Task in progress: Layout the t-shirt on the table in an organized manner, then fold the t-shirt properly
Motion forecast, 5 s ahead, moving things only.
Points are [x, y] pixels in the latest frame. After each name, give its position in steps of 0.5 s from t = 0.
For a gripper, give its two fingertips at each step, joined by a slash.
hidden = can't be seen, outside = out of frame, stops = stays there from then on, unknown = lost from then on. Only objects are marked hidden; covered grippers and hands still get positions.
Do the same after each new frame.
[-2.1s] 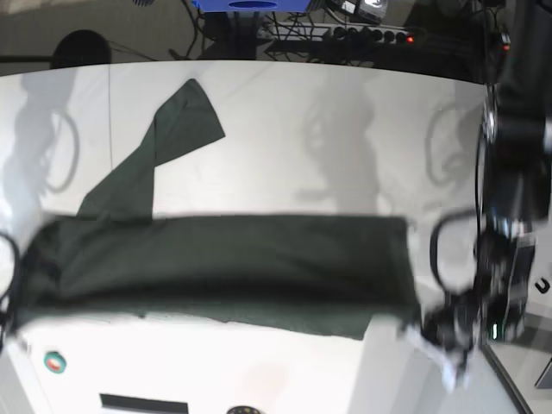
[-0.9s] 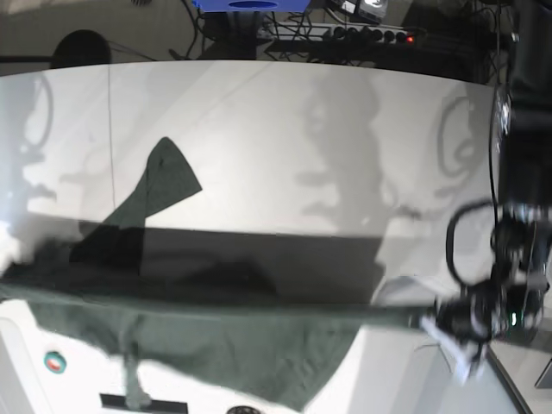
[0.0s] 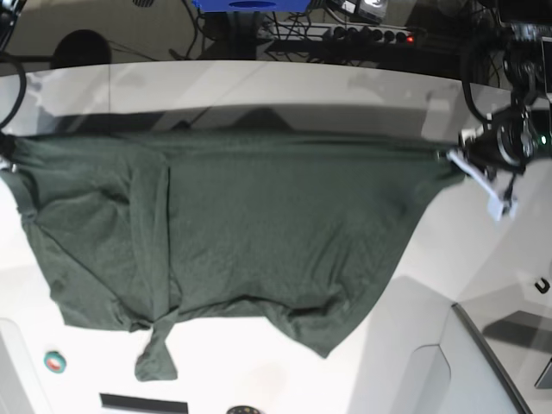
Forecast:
dark green t-shirt: [218, 226] [217, 199] [217, 191] [219, 184] [219, 183] [219, 183] [218, 185] stops
robot's left gripper: [458, 164]/[456, 165] [456, 124]/[454, 124] [458, 106]/[449, 108] [500, 103]/[472, 112] [412, 212]/[412, 212] [384, 224]/[384, 225] [395, 241]/[394, 242] [395, 271]/[395, 271] [445, 244]/[445, 244] [480, 119]/[449, 138] [457, 90]/[431, 108]
robot's right gripper: [11, 158]/[10, 157] [14, 120]/[13, 119] [10, 118]/outside [2, 126]/outside [47, 191]/[46, 190] [37, 185]/[36, 184] [29, 206]/[28, 206] [24, 232]/[23, 231] outside [4, 142]/outside [12, 125]/outside

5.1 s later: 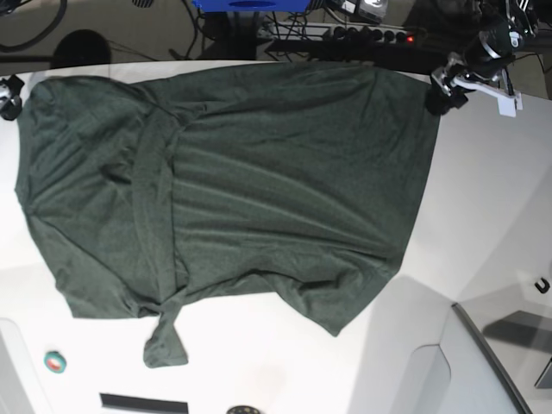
dark green t-shirt: [216, 187] [216, 187] [216, 187] [216, 187] [217, 187] [217, 188] [217, 197] [219, 207] [216, 216] [214, 223] [211, 230]
robot's left gripper: [458, 93]/[432, 111] [439, 109]/[411, 125] [421, 109]/[414, 114] [420, 107]/[418, 108] [420, 106]/[418, 107] [431, 112]/[429, 113] [450, 135]/[449, 135] [444, 146]/[443, 146] [445, 162]/[444, 163] [431, 180]/[430, 182] [449, 201]/[448, 202]
robot's right gripper: [12, 125]/outside [10, 125]/outside [28, 110]/[13, 95] [47, 120]/[32, 106] [45, 111]/[35, 102] [29, 116]/[29, 116] [23, 134]/[22, 134] [26, 177]/[26, 176] [34, 179]/[33, 178] stops

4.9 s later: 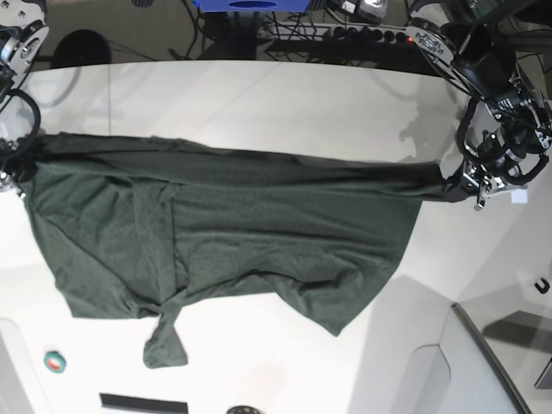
robot's left gripper: [450, 199]/[450, 200] [444, 217]/[444, 218] [431, 256]/[431, 258] [415, 255]/[415, 261] [502, 212]/[485, 242] [494, 153]/[471, 176] [493, 150]/[470, 173] [482, 142]/[461, 166] [464, 152]/[447, 179] [420, 197]/[404, 224] [399, 205]/[398, 206]
robot's right gripper: [32, 181]/[32, 181] [40, 182]/[40, 182] [40, 182]/[40, 182] [39, 184]/[38, 183] [19, 191]/[3, 183] [50, 142]/[43, 127] [49, 160]/[43, 144] [54, 167]/[51, 157] [56, 155]/[55, 154] [58, 154]/[58, 153] [51, 143]/[51, 143]

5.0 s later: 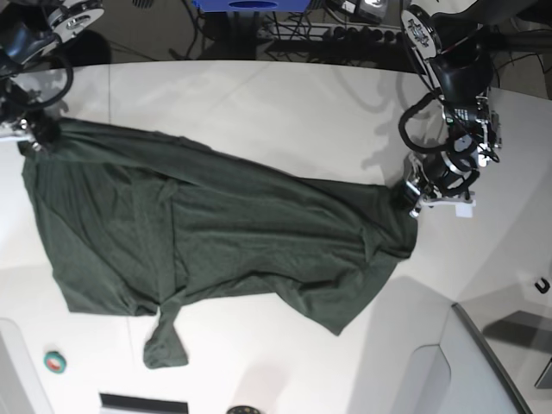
dark green t-shirt: [202, 229] [208, 226] [219, 203] [226, 193] [234, 191] [234, 191] [234, 191] [233, 191] [231, 190] [232, 187] [231, 186]
robot's left gripper: [399, 205]/[398, 206] [448, 226]/[448, 227] [444, 174]/[443, 175] [452, 164]/[451, 165] [453, 164]/[452, 165] [452, 164]/[452, 165] [452, 164]/[452, 165] [452, 164]/[452, 165] [453, 185]/[453, 186] [455, 165]/[455, 166] [452, 162]/[452, 163]
robot's right gripper: [51, 143]/[51, 143] [15, 167]/[15, 166] [21, 155]/[21, 154] [36, 147]/[30, 126] [51, 106]/[44, 88] [65, 121]/[57, 104] [66, 118]/[62, 107] [65, 114]/[65, 113] [36, 136]/[36, 136] [57, 117]/[56, 116] [64, 117]/[57, 100]

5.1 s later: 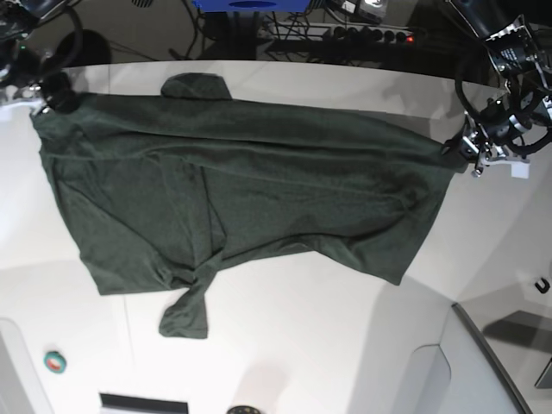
dark green t-shirt: [231, 185] [231, 185] [226, 186] [220, 245] [215, 303] [180, 364] [188, 391] [194, 382] [199, 363] [201, 332] [192, 279]
robot's left gripper: [446, 163]/[446, 164] [447, 163]/[447, 164] [464, 178]/[464, 179] [456, 261]/[455, 262] [466, 412]/[466, 412] outside outside outside outside [461, 381]/[461, 383] [447, 288]/[447, 289]
robot's right gripper: [72, 116]/[67, 99] [70, 125]/[67, 112] [42, 127]/[42, 126] [31, 218]/[30, 217] [5, 374]/[4, 373] outside outside outside outside outside outside

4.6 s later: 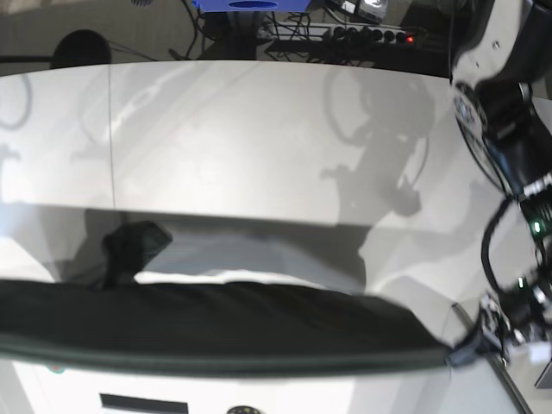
dark green t-shirt: [200, 325] [191, 272] [191, 226] [204, 200] [209, 185] [212, 177] [212, 174] [213, 170] stops
robot's left gripper: [458, 367]/[458, 368] [450, 284]/[450, 285] [442, 208]/[442, 209] [444, 170]/[443, 171] [442, 137]/[442, 138] [434, 114]/[434, 115] [432, 107]/[431, 108] [447, 101]/[441, 111] [475, 101]/[471, 112] [449, 172]/[444, 183] [489, 166]/[484, 177]
robot's right gripper: outside outside outside [8, 142]/[8, 141] [26, 115]/[26, 114] [25, 113]/[25, 113] [31, 117]/[26, 103] [26, 108]/[21, 92] [2, 113]/outside [65, 243]/[47, 237] [127, 268]/[108, 261]

